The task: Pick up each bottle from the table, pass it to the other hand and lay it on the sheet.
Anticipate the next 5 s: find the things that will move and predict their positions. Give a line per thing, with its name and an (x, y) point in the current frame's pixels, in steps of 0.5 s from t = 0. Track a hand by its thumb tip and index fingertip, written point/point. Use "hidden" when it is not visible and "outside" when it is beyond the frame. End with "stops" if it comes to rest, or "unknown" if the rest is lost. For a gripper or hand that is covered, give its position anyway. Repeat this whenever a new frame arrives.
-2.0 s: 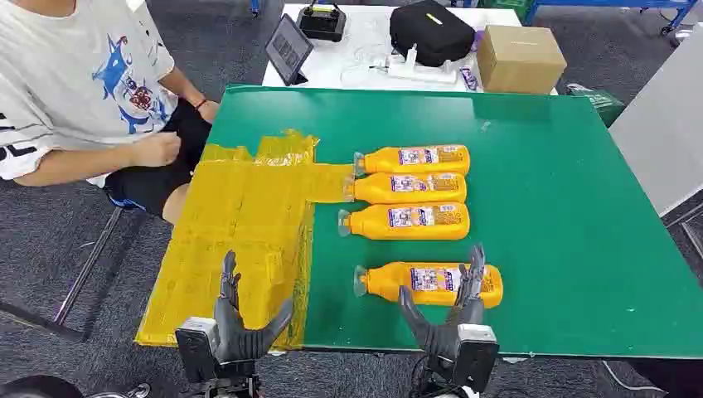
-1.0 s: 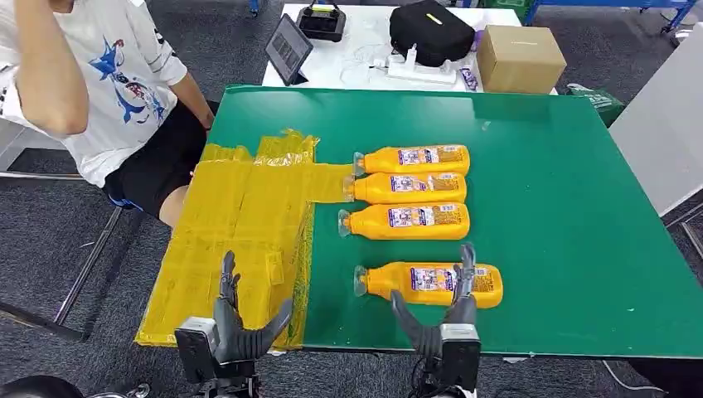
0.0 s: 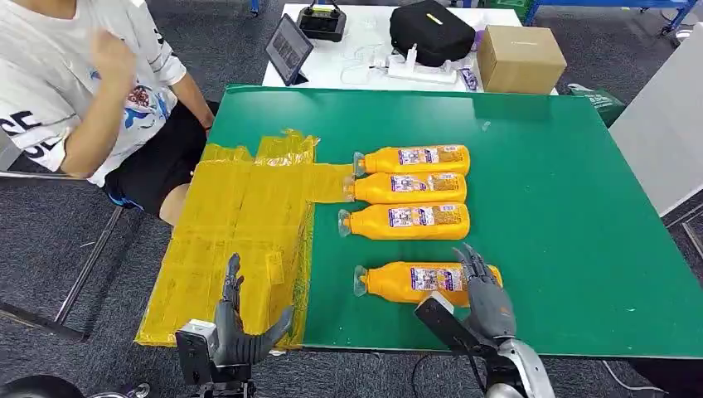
orange detergent bottle: (431, 284) (434, 275) (434, 271) (433, 265) (431, 258) (425, 235) (458, 220) (370, 255) (306, 277) (303, 281) (299, 285)
left robot hand: (290, 309)/(235, 255) (295, 305)/(243, 251) (298, 304)/(247, 250) (299, 304)/(249, 250) (300, 304)/(249, 251) (303, 303)/(256, 249) (308, 296)/(266, 234) (315, 295)/(276, 221) (328, 310)/(295, 229) (328, 307)/(299, 237) (328, 303)/(302, 245)
right robot hand: (426, 301)/(456, 248) (437, 296)/(461, 240) (443, 292)/(462, 237) (446, 289)/(463, 239) (448, 287)/(463, 246) (438, 273)/(466, 217) (443, 254)/(497, 208) (367, 297)/(400, 250) (330, 319)/(338, 261) (324, 323)/(335, 259) (319, 327)/(331, 257)
human hand (person's right) on the left: (110, 36)/(101, 33) (187, 143)/(189, 150) (203, 164)/(208, 174) stops

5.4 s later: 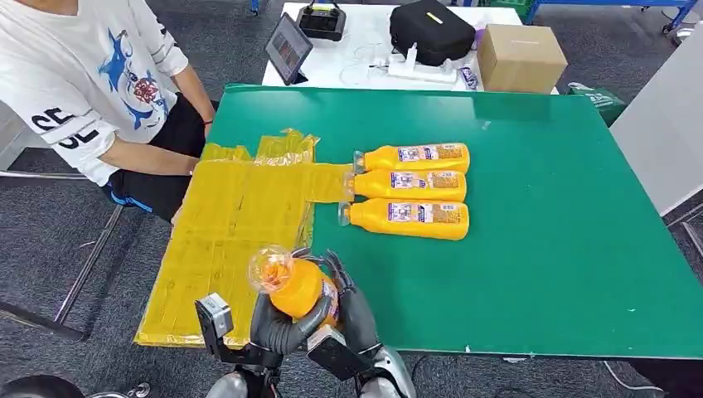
orange detergent bottle: (297, 288) (262, 245) (228, 202) (223, 224) (227, 234) (231, 237) (232, 239) (232, 239) (232, 239) (234, 239) (239, 141)
orange detergent bottle: (405, 218) (405, 218) (405, 218) (405, 218) (405, 218) (413, 220) (419, 252) (420, 291) (413, 285) (413, 285) (417, 277)
left robot hand: (327, 300)/(304, 252) (287, 262)/(277, 212) (247, 223)/(249, 172) (243, 245)/(254, 207) (249, 256)/(259, 212) (258, 264)/(263, 212) (243, 239)/(211, 184) (222, 211)/(148, 157) (247, 254)/(177, 202) (253, 258)/(185, 204) (264, 259)/(202, 203)
right robot hand: (315, 330)/(328, 255) (368, 297)/(386, 221) (420, 265)/(444, 187) (424, 258)/(445, 176) (412, 263)/(431, 178) (378, 261)/(422, 182) (351, 265)/(406, 190) (346, 275)/(394, 205) (395, 291)/(415, 237) (417, 302)/(429, 251) (428, 302)/(444, 240)
human hand (person's right) on the left: (204, 164)/(209, 175) (204, 164)/(209, 175) (204, 164)/(209, 175) (204, 164)/(209, 175) (206, 116)/(211, 128) (308, 173)/(312, 191) (358, 231)/(359, 253) (347, 243)/(347, 265) (294, 146)/(309, 161) (205, 212)/(191, 233) (218, 123)/(220, 132)
human hand (person's left) on the right: (207, 137)/(215, 137) (207, 137)/(215, 137) (207, 137)/(215, 137) (207, 137)/(215, 137) outside (214, 124)/(223, 123) outside outside outside (205, 143)/(214, 143) outside

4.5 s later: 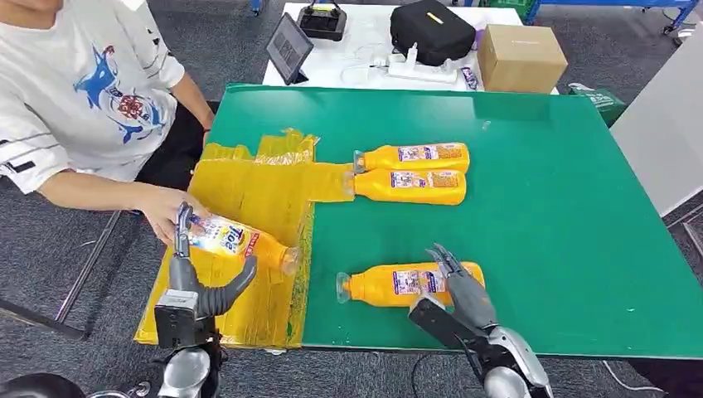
orange detergent bottle: (234, 239) (239, 141) stops
orange detergent bottle: (413, 285) (417, 277) (413, 265) (408, 254) (404, 244) (410, 228) (433, 174) (422, 193) (362, 230) (312, 262) (289, 285)
left robot hand: (253, 258)/(185, 204) (264, 259)/(202, 203) (268, 261)/(210, 205) (272, 262)/(217, 207) (276, 263)/(224, 210) (280, 265)/(230, 216) (294, 273)/(252, 222) (305, 279)/(274, 220) (315, 287)/(289, 220) (316, 293)/(294, 225) (311, 298)/(296, 235)
right robot hand: (417, 302)/(429, 251) (428, 302)/(444, 240) (428, 297)/(440, 238) (428, 292)/(436, 237) (428, 288)/(433, 237) (427, 277)/(445, 227) (430, 236)/(479, 185) (417, 253)/(466, 204) (370, 287)/(404, 233) (328, 314)/(350, 257) (306, 333)/(324, 275)
human hand (person's right) on the left: (205, 212)/(191, 233) (218, 123)/(220, 132) (191, 84)/(195, 90) (164, 45)/(171, 47) (148, 19)/(158, 20) (176, 64)/(186, 69) (198, 151)/(202, 162) (199, 162)/(204, 173) (198, 175)/(202, 186) (196, 182)/(199, 193) (196, 184)/(198, 196)
human hand (person's left) on the right: (205, 143)/(214, 143) outside outside outside outside outside outside outside (190, 161)/(200, 164) stops

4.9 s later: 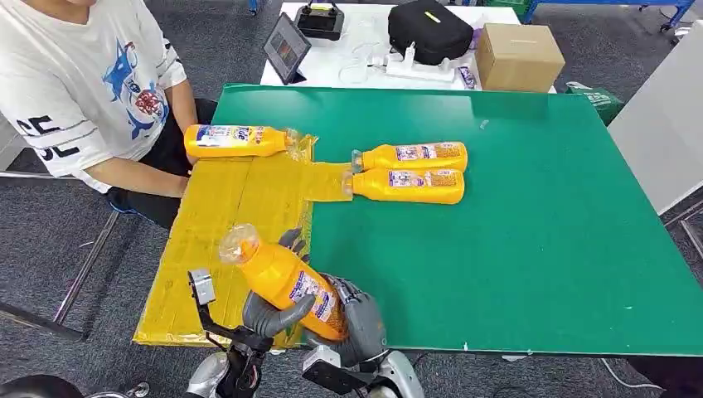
orange detergent bottle: (289, 285) (289, 288) (286, 287) (249, 246) (237, 218) (237, 221) (240, 236) stops
orange detergent bottle: (406, 186) (406, 186) (406, 186) (406, 186) (406, 186) (406, 186) (420, 233) (431, 271) (434, 280) stops
left robot hand: (311, 298)/(295, 231) (310, 300)/(296, 250) (312, 299)/(297, 253) (279, 254)/(234, 226) (259, 236)/(245, 198) (253, 243)/(261, 201) (255, 254)/(266, 210) (261, 256)/(270, 209) (248, 241)/(248, 196) (220, 223)/(173, 176) (244, 252)/(180, 198)
right robot hand: (306, 333)/(324, 275) (305, 334)/(322, 277) (298, 334)/(322, 261) (374, 285)/(399, 199) (427, 251)/(457, 172) (437, 241)/(466, 165) (430, 245)/(458, 168) (424, 252)/(452, 173) (412, 252)/(435, 179) (387, 257)/(412, 202) (400, 285)/(420, 227)
human hand (person's right) on the left: (196, 184)/(198, 196) (196, 184)/(198, 196) (196, 184)/(198, 197) (188, 167)/(192, 178) (188, 103)/(194, 111) (288, 133)/(293, 145) (366, 211)/(367, 233) (354, 182)/(361, 202) (268, 100)/(286, 109) (170, 146)/(178, 155) (186, 185)/(186, 201)
human hand (person's left) on the right: (192, 163)/(201, 166) (192, 164)/(201, 167) (190, 167)/(199, 171) (181, 163)/(191, 169) (175, 166)/(185, 171) outside outside outside outside outside outside

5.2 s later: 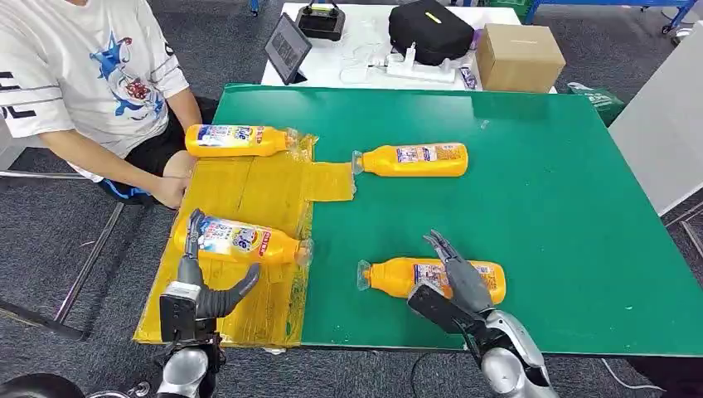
orange detergent bottle: (242, 241) (242, 241) (242, 241) (242, 241) (242, 241) (242, 241) (242, 241) (242, 241) (242, 234) (242, 202) (243, 169)
orange detergent bottle: (434, 280) (434, 277) (433, 273) (432, 262) (418, 232) (399, 213) (362, 232) (326, 252) (296, 269) (293, 276) (290, 284)
left robot hand: (256, 266)/(198, 211) (267, 269)/(213, 211) (274, 272)/(224, 214) (279, 273)/(232, 215) (284, 273)/(237, 216) (289, 275)/(245, 217) (296, 281)/(264, 218) (303, 287)/(284, 220) (309, 292)/(300, 224) (312, 294)/(299, 237) (314, 296)/(299, 250)
right robot hand: (415, 295)/(427, 236) (431, 308)/(442, 244) (453, 299)/(469, 241) (461, 295)/(472, 239) (443, 276)/(458, 222) (422, 265)/(439, 212) (387, 283)/(404, 229) (353, 300)/(369, 245) (324, 316)/(339, 259) (316, 321)/(328, 261) (308, 327)/(317, 263)
human hand (person's right) on the left: (188, 183)/(187, 200) (191, 195)/(187, 213) (194, 195)/(192, 212) (180, 204)/(179, 217) (154, 197)/(158, 207) (137, 190)/(144, 199) (150, 185)/(157, 199) (164, 180)/(170, 199) (176, 171)/(183, 195) (185, 149)/(198, 173) (193, 126)/(213, 152)

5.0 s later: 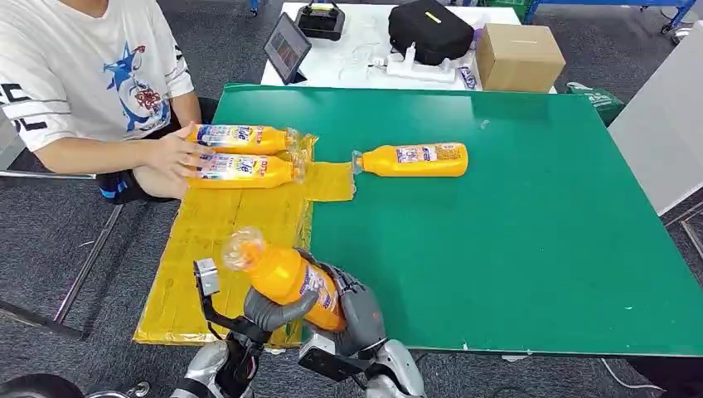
orange detergent bottle: (290, 284) (274, 258) (239, 197) (218, 217) (211, 233) (216, 237) (220, 237) (220, 237) (216, 228) (227, 211) (236, 203)
orange detergent bottle: (413, 161) (413, 161) (441, 257) (445, 280) (444, 279) (444, 279) (444, 279) (444, 279) (444, 279) (444, 279) (458, 277)
left robot hand: (314, 296)/(299, 250) (303, 269)/(283, 229) (251, 220)/(233, 171) (232, 240)/(232, 195) (226, 254)/(231, 212) (246, 262)/(250, 208) (260, 258)/(261, 205) (251, 242)/(248, 199) (212, 222)/(164, 181) (216, 236)/(142, 190) (243, 251)/(175, 201)
right robot hand: (308, 327)/(317, 263) (310, 317)/(331, 250) (376, 279)/(392, 197) (455, 243)/(491, 167) (474, 241)/(513, 162) (464, 240)/(498, 162) (453, 242)/(486, 164) (437, 247)/(469, 168) (398, 266)/(432, 198) (408, 294)/(436, 241) (443, 299)/(465, 253)
human hand (person's right) on the left: (193, 126)/(213, 152) (361, 145)/(354, 170) (402, 237)/(393, 260) (378, 94)/(389, 106) (213, 77)/(224, 90) (177, 161)/(178, 174) (165, 179)/(169, 193) (171, 195)/(172, 214) (173, 202)/(168, 221) (152, 176)/(154, 190) (162, 190)/(165, 203)

